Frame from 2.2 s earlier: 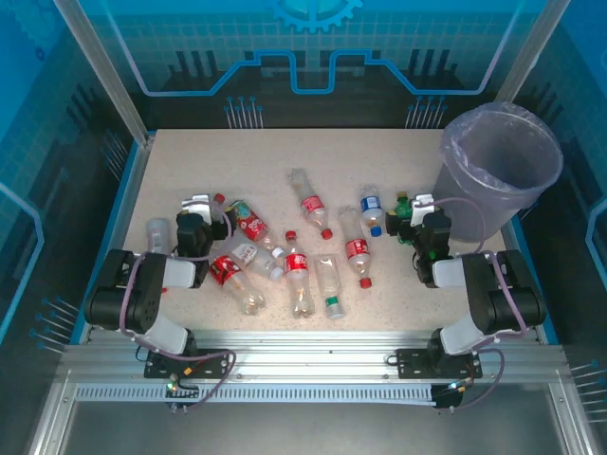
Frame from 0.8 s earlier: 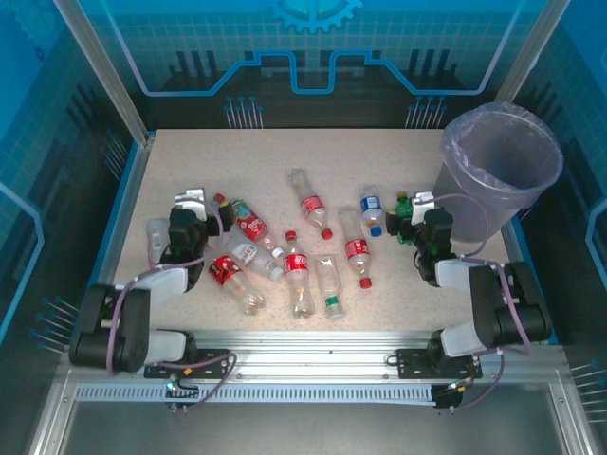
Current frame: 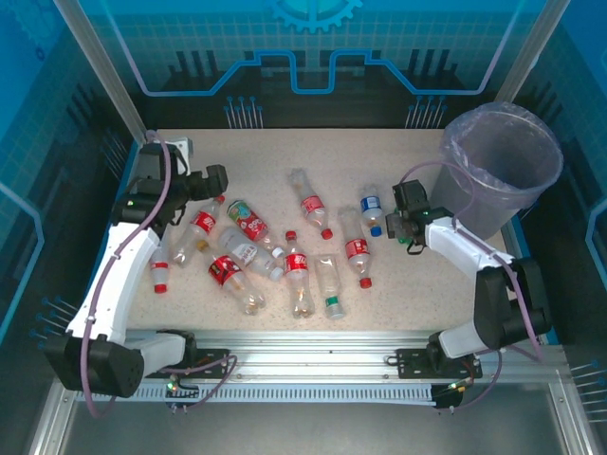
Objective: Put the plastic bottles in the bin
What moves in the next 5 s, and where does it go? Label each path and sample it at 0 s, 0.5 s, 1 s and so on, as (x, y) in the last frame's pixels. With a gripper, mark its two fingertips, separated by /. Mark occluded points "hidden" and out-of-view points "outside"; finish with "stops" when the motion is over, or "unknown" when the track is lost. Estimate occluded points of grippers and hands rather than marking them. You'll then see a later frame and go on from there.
green plastic bottle: (404, 218) (403, 215) (401, 211) (441, 139) (497, 141) hidden hidden hidden hidden hidden hidden
robot's left gripper: (183, 180)/(219, 175) (193, 190)/(227, 186) (194, 185)/(228, 180) (203, 189)/(234, 182) (207, 191)/(237, 182) (207, 191)/(237, 182) (206, 192)/(237, 183) (207, 192)/(237, 184) (208, 194)/(238, 185) (208, 196)/(238, 188) (210, 197)/(241, 190)
robot's right gripper: (397, 225)/(423, 222) (392, 222)/(415, 218) (396, 221)/(413, 219) (429, 142)/(450, 139) (500, 145)/(520, 148) (480, 166)/(498, 169) (464, 183)/(491, 188) (479, 157)/(512, 163) (431, 142)/(468, 138) (360, 213)/(382, 205) (362, 212)/(384, 207)

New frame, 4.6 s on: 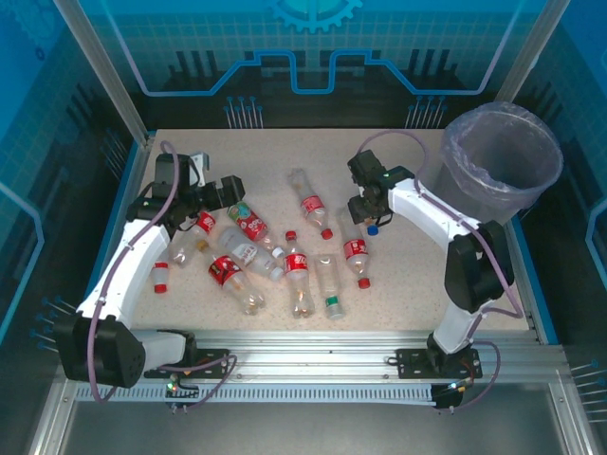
small bottle with blue label: (369, 209) (369, 208) (374, 202) (392, 173) (411, 145) (442, 147) (474, 149) (493, 150) hidden hidden hidden
grey bin with plastic liner: (494, 171) (494, 171) (494, 171) (494, 171) (494, 171) (494, 171) (494, 171) (492, 170) (486, 169) (440, 166) (422, 165)
robot's left gripper: (209, 197)/(240, 188) (210, 198)/(241, 190) (211, 198)/(241, 191) (211, 199)/(241, 191) (211, 200)/(242, 193) (212, 201)/(242, 193) (214, 201)/(244, 195) (214, 202)/(244, 196) (214, 203)/(245, 196) (214, 203)/(244, 197) (191, 200)/(225, 195)
robot's right gripper: (360, 214)/(382, 207) (360, 213)/(382, 209) (362, 213)/(383, 211) (366, 206)/(384, 204) (402, 151)/(423, 148) (468, 146)/(491, 147) (490, 151)/(511, 155) (470, 168)/(487, 172) (439, 181)/(454, 183) (384, 182)/(399, 181) (389, 174)/(416, 171)

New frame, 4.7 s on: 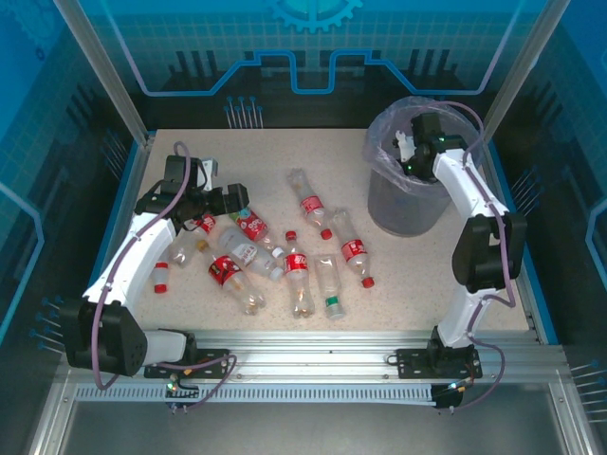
slim bottle with white and red label: (159, 254) (159, 254) (159, 254) (159, 254) (159, 254) (162, 242) (204, 225) (256, 207) (278, 204) (286, 203) (290, 196)
robot's left gripper: (213, 204)/(244, 198) (173, 207)/(209, 203) (121, 238)/(155, 224) (137, 250)/(164, 234) (147, 255)/(170, 241) (154, 246)/(169, 238) (179, 186)/(197, 182) (252, 198)/(267, 199) (275, 195)/(287, 198) (285, 193)/(296, 197) (283, 192)/(301, 198)
robot's right gripper: (388, 183)/(403, 181) (394, 163)/(424, 159) (395, 151)/(426, 146) (392, 153)/(422, 146) (384, 168)/(413, 161) (388, 171)/(415, 166) (388, 168)/(413, 165) (332, 179)/(353, 171) (288, 177)/(309, 174) (283, 176)/(297, 175) (287, 171)/(299, 169)

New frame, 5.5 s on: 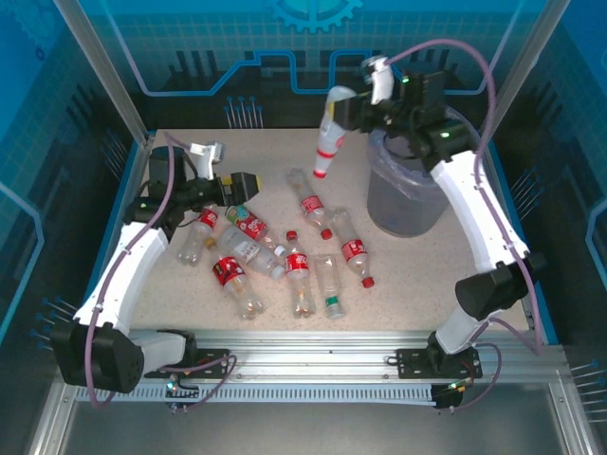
slim bottle with white and red label: (331, 130) (437, 100) (431, 154) hidden hidden hidden hidden hidden hidden hidden hidden
cola bottle with red cap: (200, 228) (200, 228) (200, 228) (200, 228) (197, 228) (194, 225) (210, 208) (254, 195) (279, 187) (286, 176) (293, 164)
robot's left gripper: (238, 183)/(260, 182) (187, 202)/(219, 193) (174, 222)/(207, 211) (175, 236)/(207, 226) (179, 243)/(208, 234) (185, 239)/(202, 234) (192, 225)/(205, 221) (254, 205)/(265, 206) (282, 208)/(290, 211) (286, 206)/(295, 210) (275, 206)/(298, 214)
robot's right gripper: (331, 108)/(344, 105) (441, 79)/(458, 79) (425, 136)/(440, 136) (410, 162)/(425, 162) (406, 164)/(429, 164) (423, 135)/(450, 134) (365, 178)/(389, 170) (307, 196)/(332, 188) (284, 187)/(309, 182) (287, 176)/(303, 176) (286, 162)/(301, 160)

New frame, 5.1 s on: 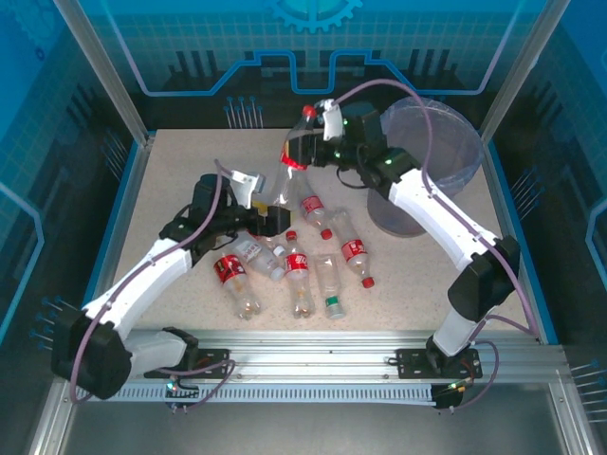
cola bottle with red cap: (294, 162) (391, 83) (423, 118) (414, 155) (412, 173) (411, 178) stops
cola bottle with yellow cap: (235, 279) (235, 279) (235, 279) (235, 279) (235, 279) (235, 279) (236, 278) (246, 240) (263, 214) (290, 205) (302, 202)
bottle with red and green label: (256, 227) (256, 227) (256, 227) (256, 227) (256, 227) (256, 226) (258, 225) (267, 220) (273, 217) hidden hidden
robot's left gripper: (268, 208)/(292, 215) (226, 247)/(257, 240) (219, 281)/(249, 270) (222, 295)/(251, 283) (225, 299)/(253, 287) (227, 300)/(254, 287) (232, 301)/(253, 292) (234, 278)/(250, 273) (265, 230)/(278, 231) (291, 222)/(300, 225) (296, 227)/(305, 230)
robot's right gripper: (289, 147)/(305, 144) (387, 69)/(411, 66) (420, 97)/(442, 94) (405, 148)/(424, 146) (404, 166)/(422, 165) (402, 155)/(429, 152) (416, 123)/(449, 118) (371, 158)/(399, 148) (326, 192)/(348, 177) (294, 190)/(318, 183) (292, 184)/(309, 181)

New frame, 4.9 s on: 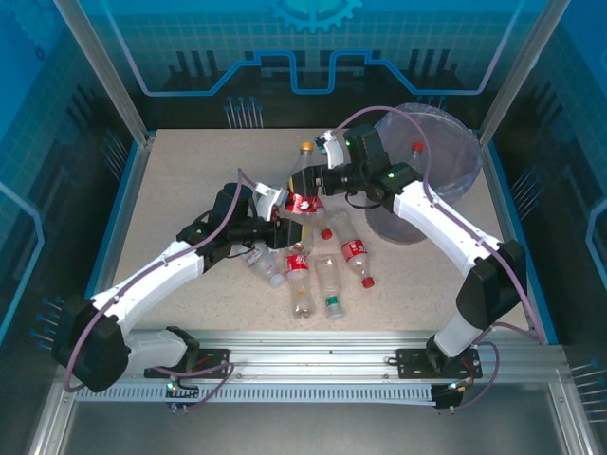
cola bottle with yellow cap: (302, 202) (325, 177) (383, 115) (423, 125) (415, 157) (409, 169) stops
clear bottle with white label and cap: (255, 254) (255, 254) (255, 254) (255, 254) (255, 254) (255, 254) (255, 254) (255, 254) (257, 253) (261, 240) (282, 229)
robot's left gripper: (296, 227)/(305, 230) (291, 225)/(311, 232) (267, 240)/(293, 239) (243, 264)/(270, 251) (243, 270)/(270, 256) (244, 271)/(271, 258) (245, 272)/(272, 259) (247, 272)/(274, 259) (254, 269)/(271, 260) (255, 253)/(273, 250) (279, 240)/(292, 244)
robot's right gripper: (291, 185)/(310, 181) (293, 176)/(309, 172) (362, 98)/(384, 91) (428, 99)/(454, 97) (406, 149)/(427, 146) (399, 158)/(418, 156) (398, 155)/(427, 152) (407, 144)/(441, 138) (390, 167)/(420, 162) (339, 184)/(364, 170) (296, 203)/(319, 196)

